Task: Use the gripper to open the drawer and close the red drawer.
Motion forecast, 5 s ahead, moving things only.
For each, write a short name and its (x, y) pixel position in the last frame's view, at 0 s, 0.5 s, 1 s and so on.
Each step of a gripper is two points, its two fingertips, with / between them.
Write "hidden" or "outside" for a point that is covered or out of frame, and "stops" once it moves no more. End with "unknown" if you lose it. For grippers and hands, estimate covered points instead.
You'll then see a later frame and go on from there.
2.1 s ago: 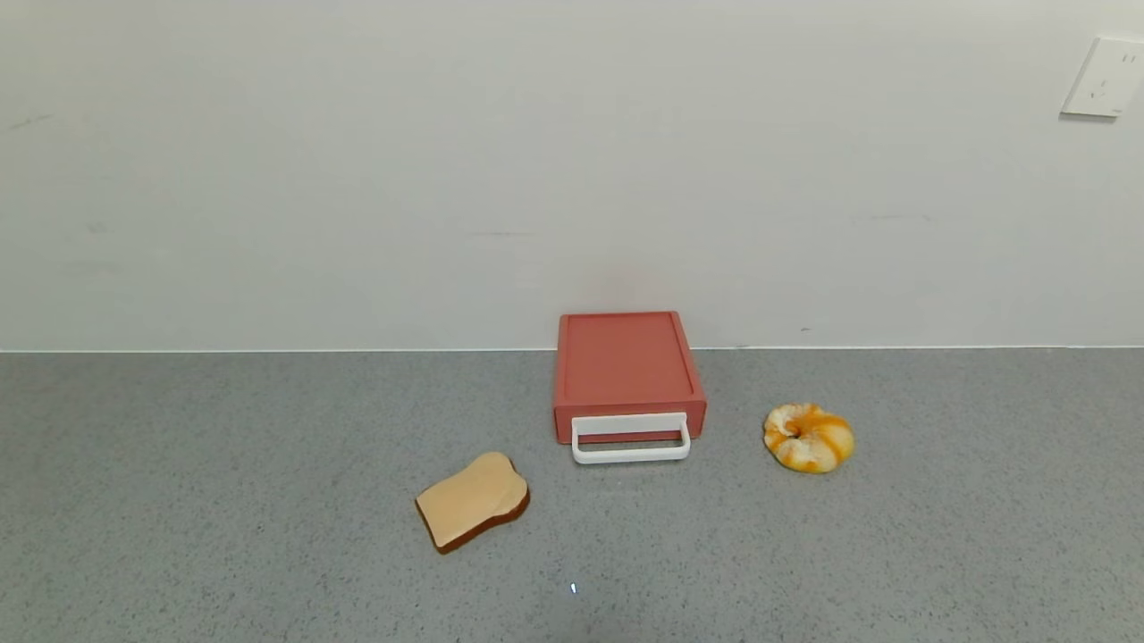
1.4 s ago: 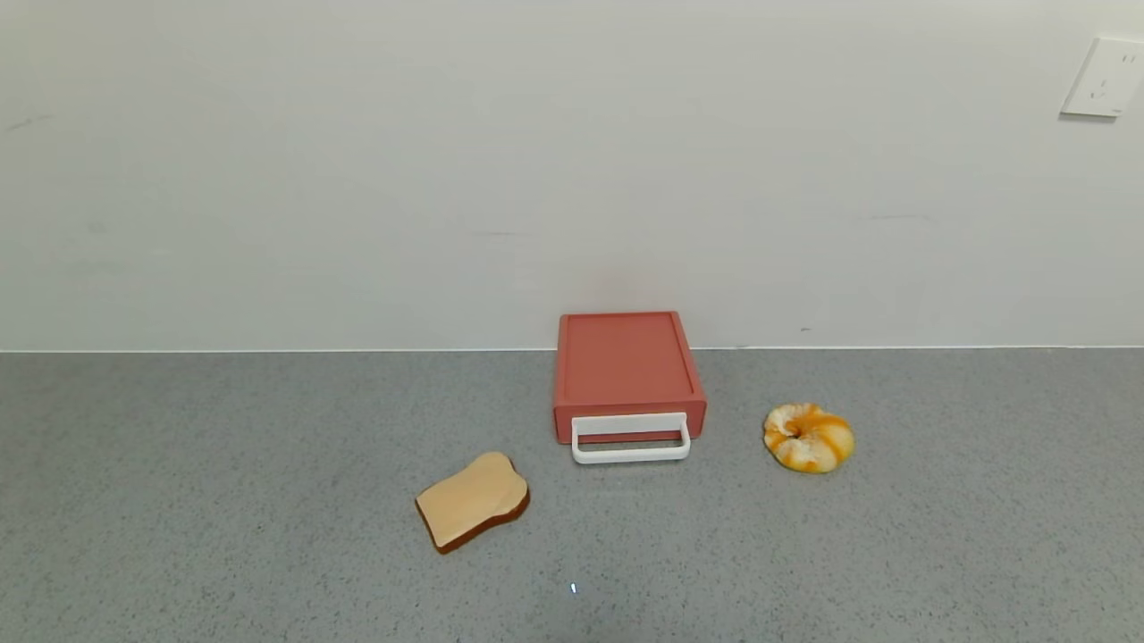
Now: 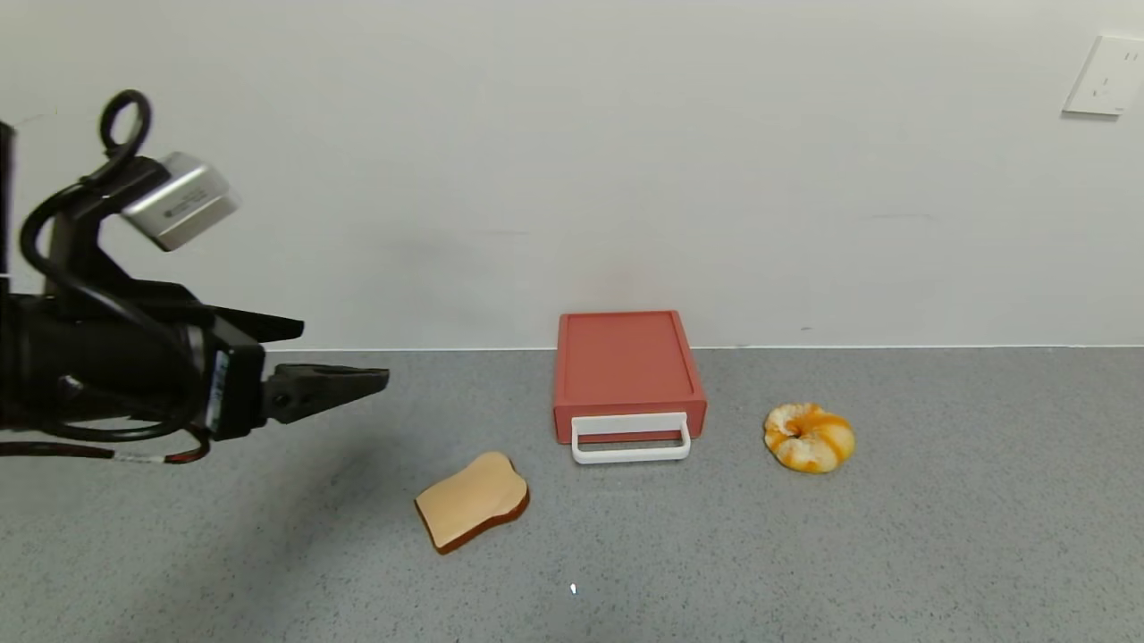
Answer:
robot's left gripper: (322, 338)/(398, 384) (462, 359)/(530, 400) (544, 392)/(620, 425) (578, 422)/(664, 437) (611, 430)/(645, 437) (630, 422)/(634, 422) (627, 430)/(632, 430) (627, 439)/(631, 439) (627, 442)/(631, 442) (625, 447)/(629, 447) (624, 460)/(628, 460)

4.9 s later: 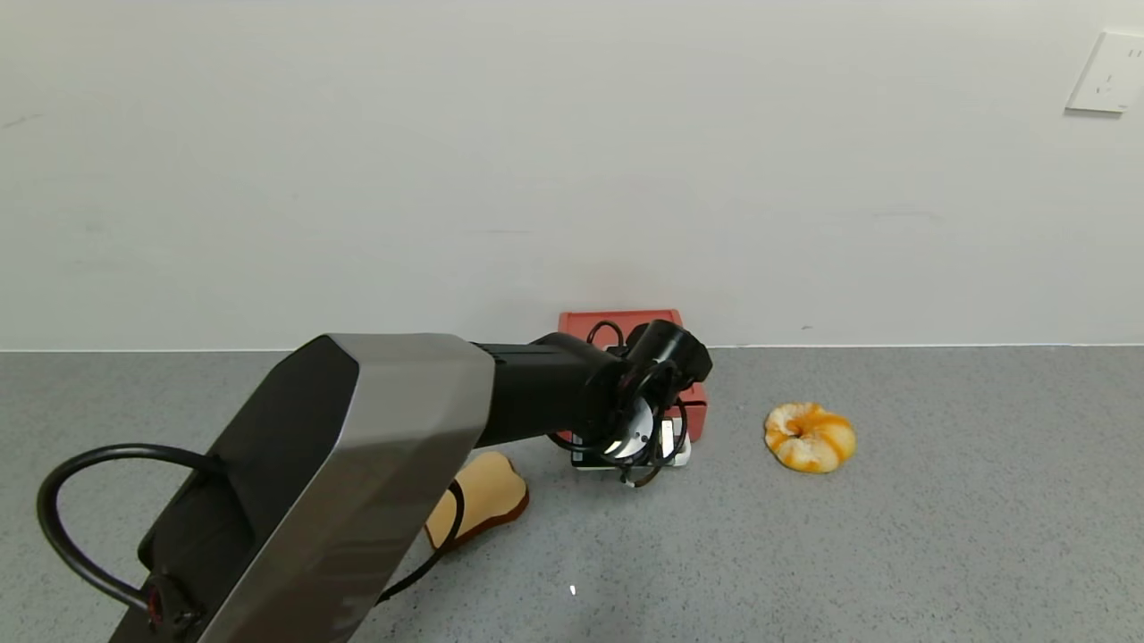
red drawer with white handle: (629, 393) (631, 403) (631, 414) (633, 424) (635, 436) (636, 449) (636, 455) (637, 461) (638, 468) (638, 476) (640, 489)
robot's left gripper: (623, 457)/(627, 457) (622, 471)/(627, 471) (622, 491)/(626, 490) (621, 507)/(625, 507) (626, 521)/(631, 520) (629, 534)/(634, 534) (625, 540)/(631, 540) (627, 548)/(632, 547) (629, 557)/(634, 557) (629, 564)/(634, 564) (629, 580)/(634, 580)

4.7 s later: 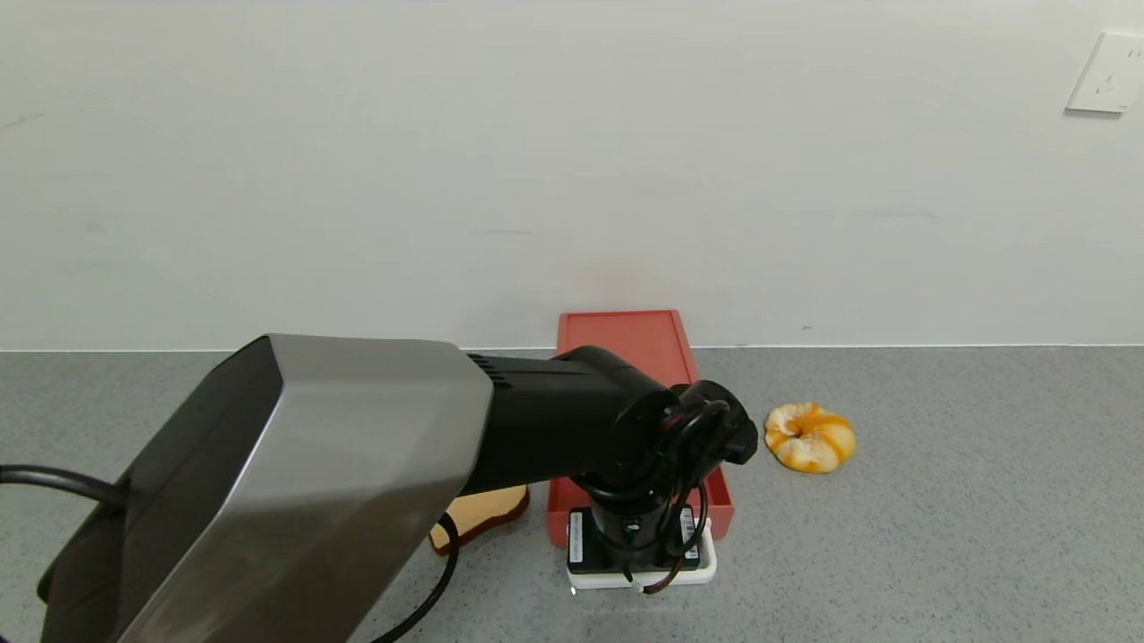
robot's left gripper: (629, 572)/(634, 571) (627, 584)/(632, 584) (633, 591)/(639, 591) (634, 592)/(640, 592) (637, 584)/(642, 584) (637, 579)/(643, 578) (623, 561)/(629, 561) (545, 504)/(551, 504) (501, 454)/(507, 455) (470, 426)/(475, 427) (450, 437)/(454, 438)

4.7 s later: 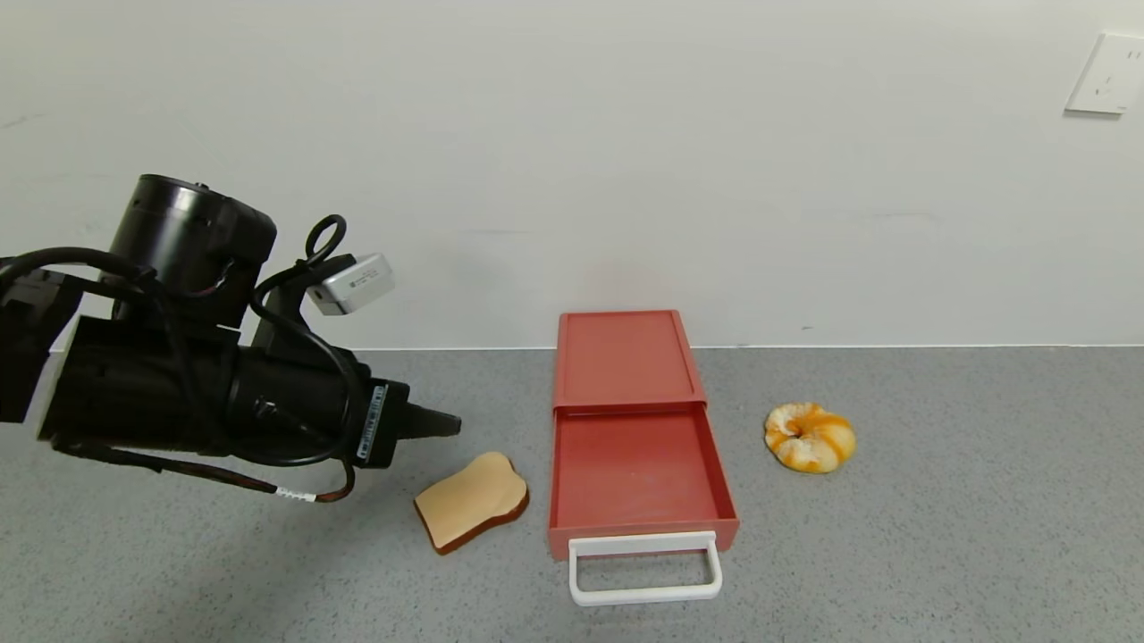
robot's left gripper: (456, 434)/(460, 435) (450, 436)/(454, 437) (465, 439)/(469, 440) (502, 450)/(508, 450) (531, 497)/(537, 497) (589, 543)/(595, 543) (621, 589)/(628, 589) (633, 600)/(639, 600) (641, 578)/(646, 578) (640, 563)/(645, 563) (634, 552)/(639, 552)

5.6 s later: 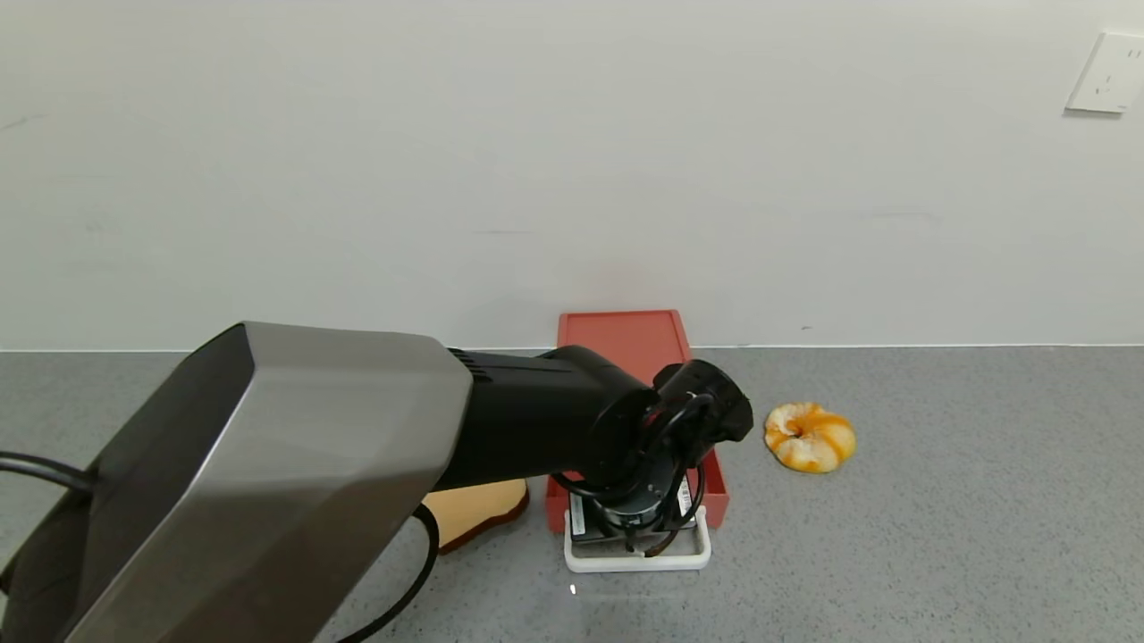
red drawer with white handle: (636, 472) (635, 456) (633, 440) (633, 420) (631, 407) (631, 395) stops
robot's left gripper: (627, 523)/(632, 523) (625, 508)/(629, 508) (621, 487)/(625, 487) (623, 467)/(627, 467) (624, 450)/(628, 450) (625, 435)/(629, 436) (624, 427)/(628, 428) (621, 425)/(625, 426) (614, 421)/(618, 421) (602, 420)/(607, 420) (579, 406)/(590, 408)

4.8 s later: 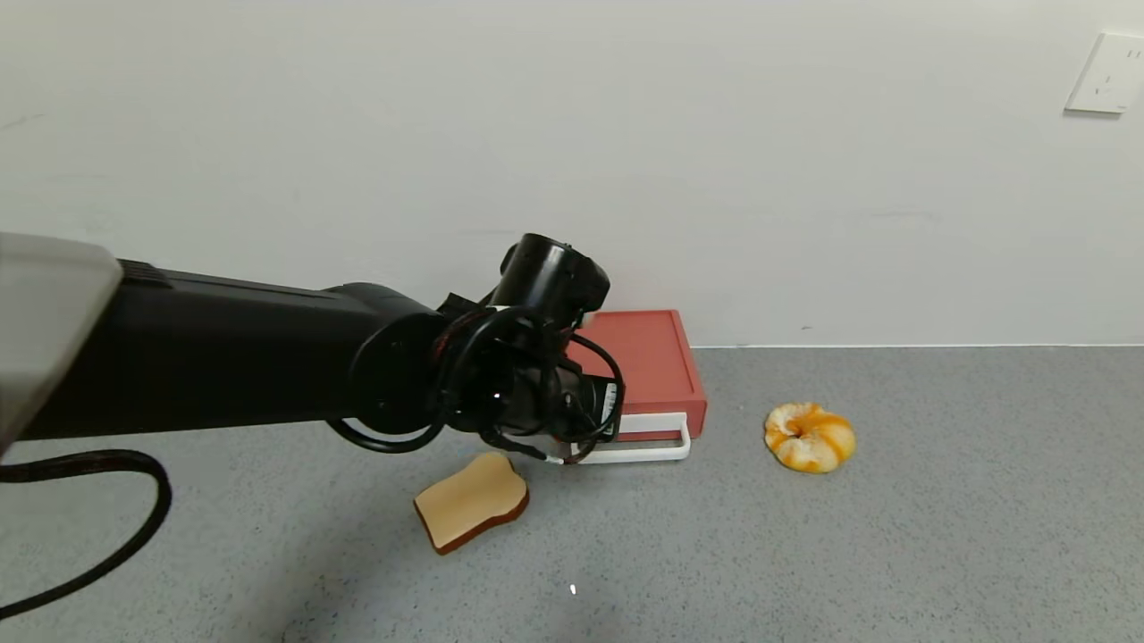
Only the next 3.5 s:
robot's left gripper: (592, 413)/(596, 414) (546, 404)/(591, 414) (505, 406)/(577, 428) (431, 409)/(517, 449) (286, 460)/(379, 525) (4, 524)/(120, 589) outside outside

